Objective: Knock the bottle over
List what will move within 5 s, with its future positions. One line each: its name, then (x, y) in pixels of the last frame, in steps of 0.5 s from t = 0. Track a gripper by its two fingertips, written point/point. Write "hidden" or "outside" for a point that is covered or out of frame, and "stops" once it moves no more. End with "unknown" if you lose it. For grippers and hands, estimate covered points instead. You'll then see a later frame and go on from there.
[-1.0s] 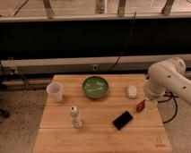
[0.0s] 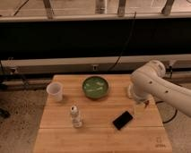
robot's right gripper: (137, 113)/(129, 91) (129, 114)/(120, 93) (125, 116)/(115, 95) (116, 118)/(105, 97) (112, 116)/(104, 102) (108, 113)/(105, 108) (105, 113)/(104, 112) (102, 115)/(101, 113) (100, 115)/(99, 114) (97, 116)/(96, 114) (93, 116)/(92, 114)

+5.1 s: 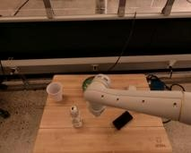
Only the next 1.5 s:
small white bottle: (76, 117) (72, 117) (68, 117) (64, 118)
robot's right gripper: (93, 116)/(92, 114) (87, 116)/(85, 114) (79, 117)/(78, 116) (74, 119)/(73, 118)

